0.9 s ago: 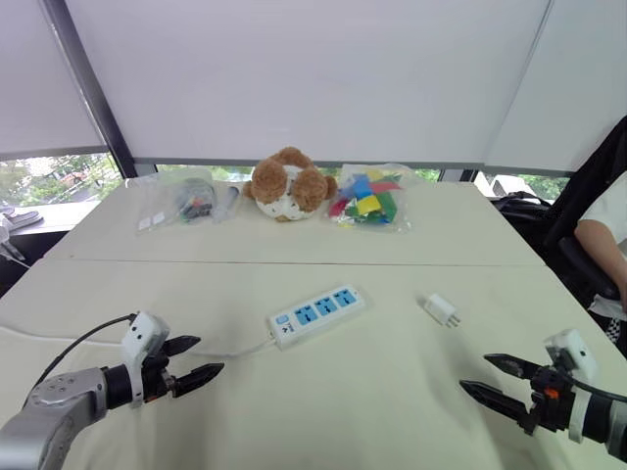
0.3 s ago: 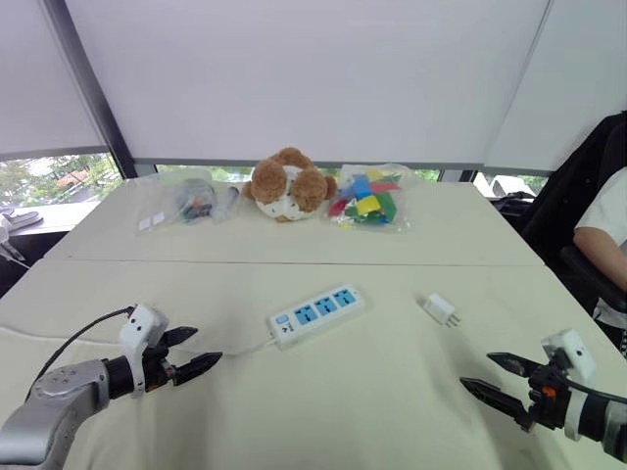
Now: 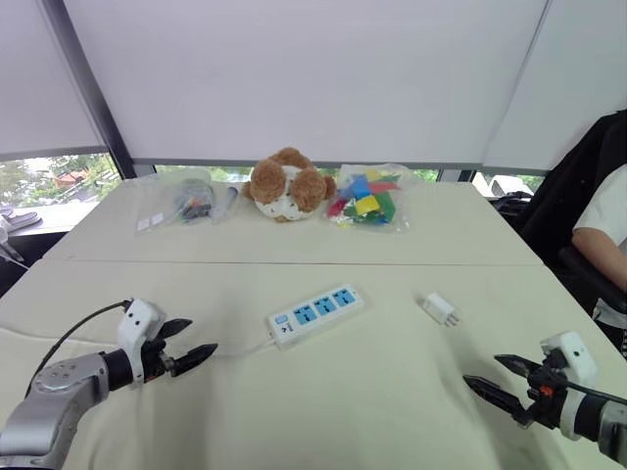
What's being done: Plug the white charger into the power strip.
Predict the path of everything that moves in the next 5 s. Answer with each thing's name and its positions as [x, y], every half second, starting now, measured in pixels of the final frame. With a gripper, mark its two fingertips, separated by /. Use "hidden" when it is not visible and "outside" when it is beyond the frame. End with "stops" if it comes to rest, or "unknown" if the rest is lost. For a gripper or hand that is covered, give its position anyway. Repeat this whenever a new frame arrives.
white charger: [441, 309] [441, 309] [441, 309] [441, 309] [441, 309] [449, 312] [453, 313] [456, 313] [455, 315] [462, 326] [460, 334]
white and blue power strip: [316, 315] [316, 315] [318, 316] [322, 317] [327, 324] [335, 331] stops
left gripper: [193, 321]/[218, 345] [239, 311]/[256, 342] [268, 310]/[282, 342] [281, 310]/[295, 341] [293, 310]/[303, 345] [299, 315]/[307, 352] [300, 319]/[309, 357] stops
right gripper: [494, 356]/[462, 376] [461, 335]/[434, 361] [445, 326]/[417, 350] [454, 319]/[423, 342] [478, 295]/[443, 315] [448, 293]/[434, 306] [439, 299]/[434, 310] [438, 301]/[433, 312] [435, 304]/[431, 315] [443, 312]/[437, 329] [445, 316]/[439, 337]

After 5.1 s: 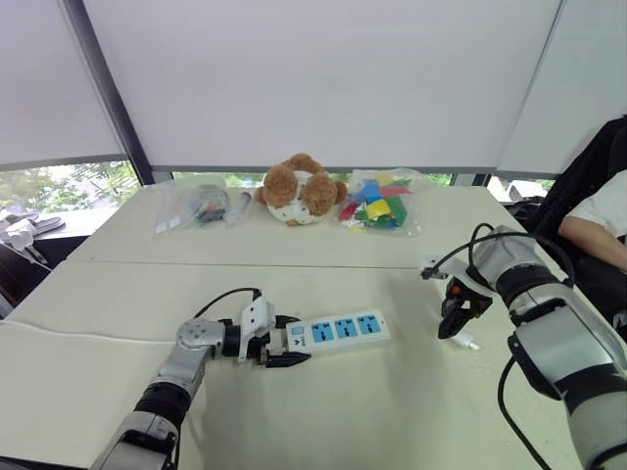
white charger: [459, 336] [470, 328] [471, 330] [444, 319] [376, 288] [369, 316] [370, 325] [369, 331] [366, 334] stops
white and blue power strip: [338, 333] [342, 332] [342, 332] [342, 334] [340, 345] [337, 344] [335, 345] [333, 348] [331, 352] stops
left gripper: [301, 320]/[312, 356] [305, 319]/[315, 355] [305, 319]/[316, 355] [305, 320]/[315, 356] [304, 323]/[307, 360] [302, 321]/[303, 359] [301, 323]/[301, 362] [300, 327]/[300, 365] [297, 330]/[298, 368] stops
right gripper: [445, 316]/[439, 338] [464, 320]/[458, 344] [457, 322]/[451, 339] [432, 308]/[425, 322] [370, 271]/[361, 286] [363, 300]/[354, 314] [363, 309]/[355, 324] [362, 315]/[355, 331] [360, 320]/[352, 336] [357, 324]/[350, 341] [383, 332]/[376, 353]

